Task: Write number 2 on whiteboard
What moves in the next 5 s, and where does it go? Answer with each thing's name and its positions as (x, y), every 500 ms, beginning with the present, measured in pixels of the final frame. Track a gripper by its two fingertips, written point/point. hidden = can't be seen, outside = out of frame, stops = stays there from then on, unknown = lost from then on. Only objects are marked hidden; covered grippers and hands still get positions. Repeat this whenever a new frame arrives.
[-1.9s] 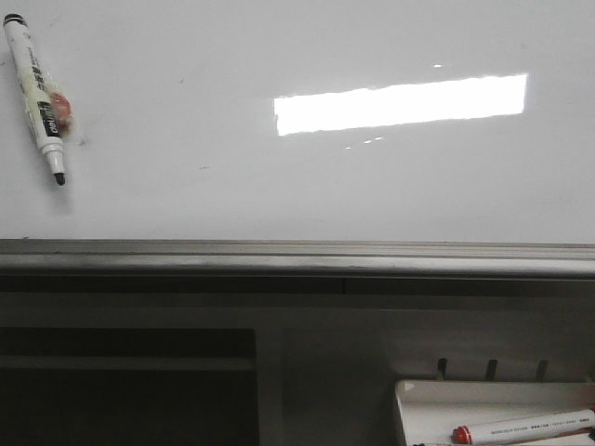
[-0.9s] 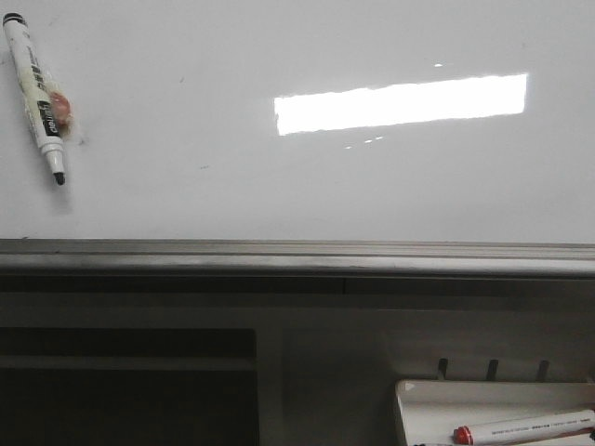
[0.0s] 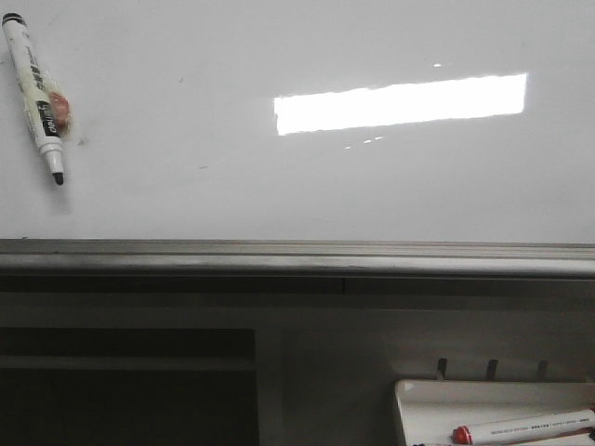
black whiteboard marker with taped red magnet: (36, 98) (36, 98) (36, 98) (36, 98) (36, 98) (36, 98) (36, 98) (36, 98) (36, 98) (47, 95) (70, 77)
left gripper: outside outside outside outside outside outside (56, 82)/(9, 85) (58, 106)/(8, 49) (85, 115)/(39, 43) (92, 130)/(70, 59) (93, 129)/(83, 65)

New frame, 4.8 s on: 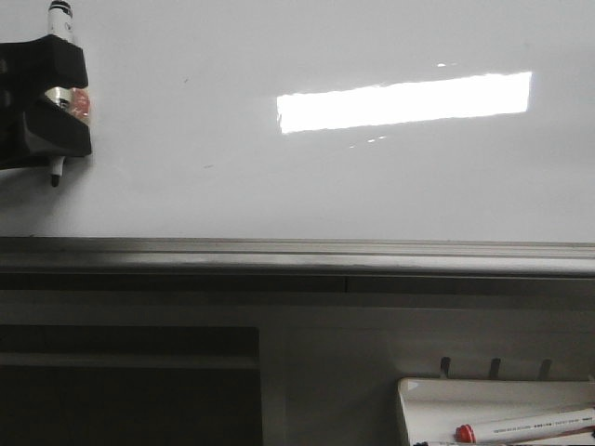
black whiteboard marker with taped red magnet: (59, 93) (87, 54) (115, 24) (135, 29) (155, 34) (166, 31) (170, 21) (227, 10) (237, 12) (274, 19) (281, 51)
left gripper: (88, 139)/(84, 69) (99, 114)/(83, 58) (111, 94)/(85, 51) (128, 100)/(103, 53) (145, 106)/(121, 55) outside outside outside outside outside outside
right gripper: outside outside outside outside (195, 14)/(186, 0) (198, 11)/(188, 0) (203, 6)/(193, 0) outside outside (297, 0)/(287, 0) (303, 27)/(291, 19)

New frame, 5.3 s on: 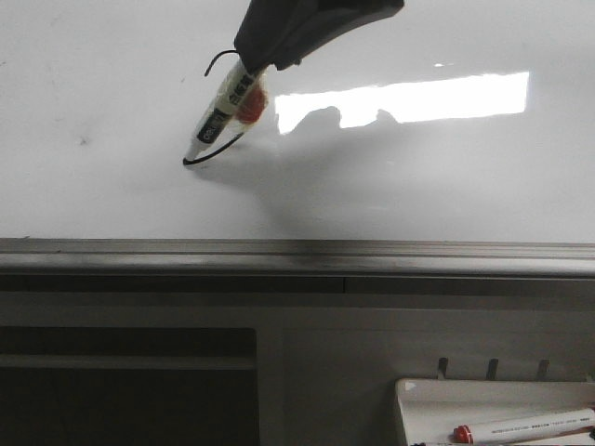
black whiteboard marker with taped red magnet: (232, 93) (291, 92) (357, 61) (315, 2) (240, 2) (166, 2) (129, 2) (118, 3) (87, 43) (69, 96) (70, 116)
left gripper: outside outside outside outside outside (152, 95)/(108, 19) (147, 79)/(105, 14) (137, 54)/(100, 7) (104, 94)/(63, 46) (87, 146)/(57, 87) (91, 160)/(73, 98)
right gripper: (252, 68)/(239, 48) (312, 66)/(298, 45) (388, 46)/(374, 25) outside outside outside outside outside outside outside outside

